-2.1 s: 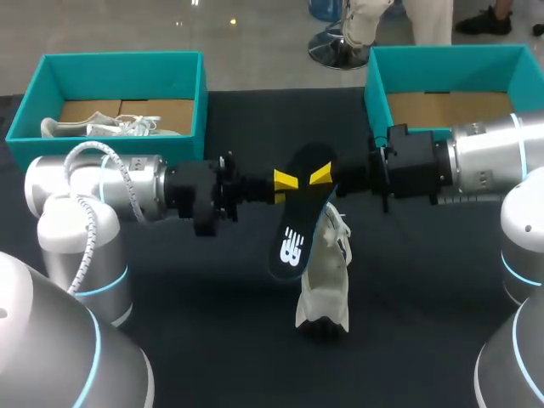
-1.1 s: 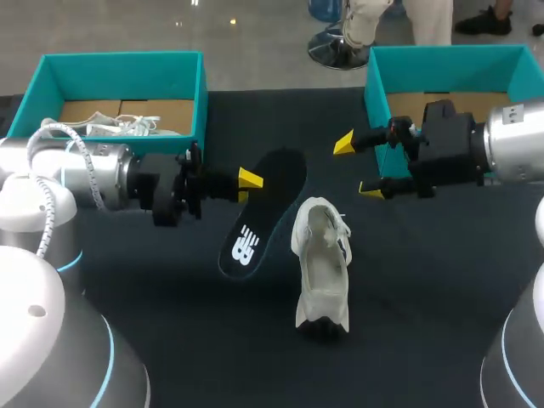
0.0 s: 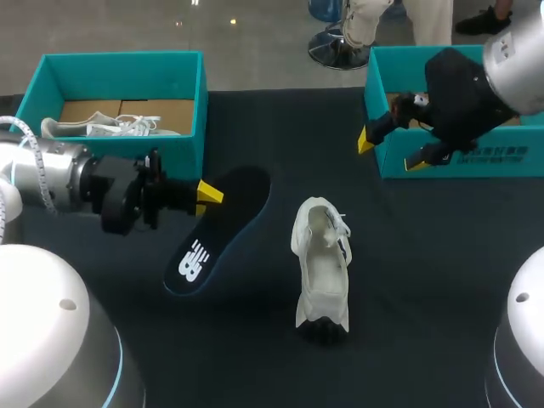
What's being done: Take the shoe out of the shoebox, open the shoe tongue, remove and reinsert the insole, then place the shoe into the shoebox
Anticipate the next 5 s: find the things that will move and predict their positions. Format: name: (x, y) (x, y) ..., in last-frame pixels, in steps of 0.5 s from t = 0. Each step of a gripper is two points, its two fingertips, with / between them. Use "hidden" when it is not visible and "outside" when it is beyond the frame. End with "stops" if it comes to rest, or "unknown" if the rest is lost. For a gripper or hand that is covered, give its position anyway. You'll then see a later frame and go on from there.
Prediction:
black insole: (220, 229) (216, 237) (215, 242) (215, 249) (214, 256) (219, 261) (236, 276) (266, 280) (283, 284) (290, 282) (289, 280)
robot's left gripper: (220, 200)/(220, 202) (218, 207)/(217, 210) (218, 212)/(217, 214) (218, 218)/(218, 221) (219, 225)/(218, 227) (219, 226)/(218, 228) (239, 254)/(238, 257) (266, 262)/(265, 265) (284, 267)/(283, 270) (289, 267)/(288, 270) (290, 266)/(289, 269)
robot's right gripper: (362, 150)/(403, 164) (414, 161)/(447, 162) (427, 176)/(464, 171) (445, 177)/(484, 168) (449, 180)/(490, 172) stops

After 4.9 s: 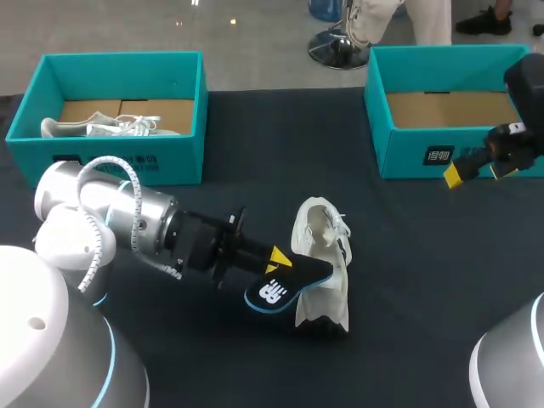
black insole: (288, 280) (293, 277) (301, 281) (306, 283) (309, 283) (313, 277) (316, 273) (316, 274) stops
robot's left gripper: (289, 267)/(288, 269) (293, 263)/(292, 266) (299, 267)/(298, 270) (303, 270)/(302, 272) (305, 269)/(304, 271) (306, 264)/(305, 266) (309, 260)/(308, 263) (308, 259)/(307, 262) (312, 247)/(302, 269) (312, 246)/(300, 274) (313, 258)/(306, 273)

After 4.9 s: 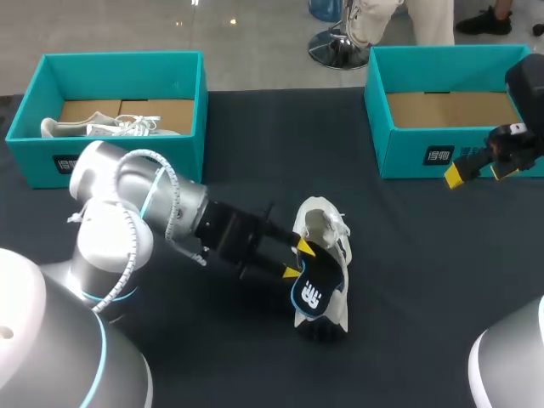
black insole: (319, 277) (319, 277) (320, 270) (319, 267) (320, 266) (322, 267) (322, 264) (322, 259) stops
robot's left gripper: (312, 256)/(304, 273) (315, 263)/(311, 272) (313, 265)/(312, 268) (313, 260)/(312, 262) (317, 250)/(308, 269) (317, 257)/(308, 274) (313, 267)/(312, 269) (313, 259)/(312, 260) (318, 255)/(312, 266) (318, 263)/(313, 271) (317, 264)/(316, 266)

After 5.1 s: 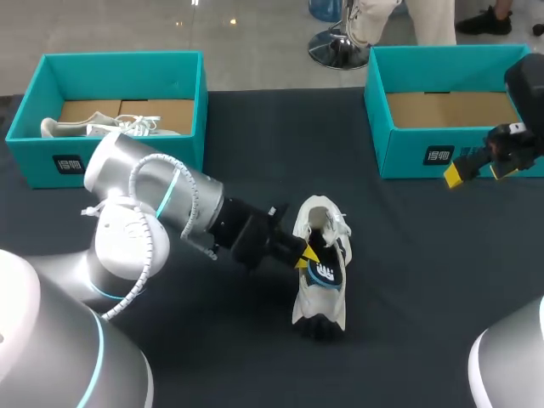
robot's left gripper: (316, 262)/(316, 264) (319, 260)/(316, 265) (322, 262)/(315, 273) (318, 270)/(316, 272) (319, 268)/(318, 269) (324, 262)/(316, 274) (320, 274)/(316, 279) (321, 274)/(319, 276) (323, 271)/(321, 272) (327, 245)/(308, 272) (319, 236)/(287, 272)

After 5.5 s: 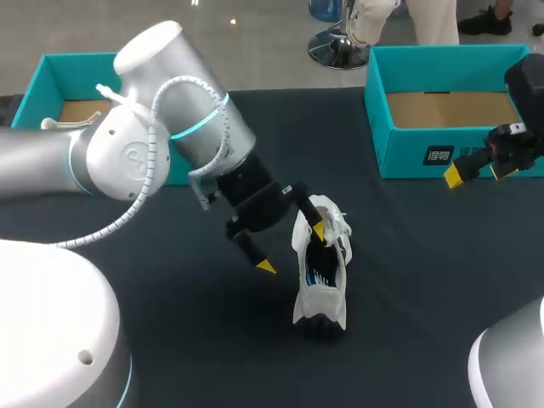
robot's left gripper: (317, 240)/(276, 269) (321, 247)/(278, 271) (319, 261)/(307, 265) (312, 276)/(312, 276) (309, 280)/(309, 280) (317, 280)/(316, 280) (314, 289)/(314, 289) (317, 285)/(316, 285) (319, 295)/(319, 295) (326, 292)/(326, 292) (320, 283)/(319, 283)

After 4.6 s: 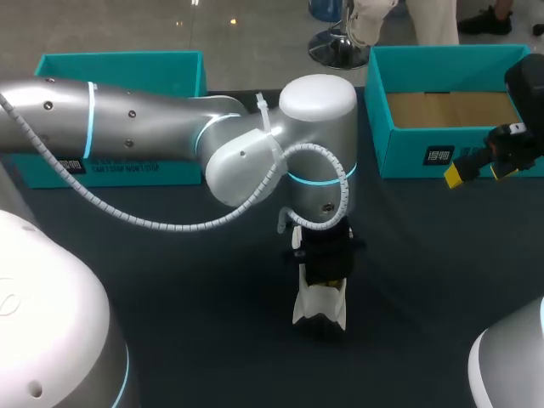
robot's left gripper: (326, 289)/(325, 289) (319, 284)/(319, 284) (322, 297)/(322, 297) (325, 289)/(324, 289) (326, 266)/(326, 266) (325, 261)/(325, 261) (338, 264)/(309, 264) (346, 263)/(301, 265) (348, 252)/(302, 255) (345, 221)/(299, 226) (329, 200)/(302, 204)

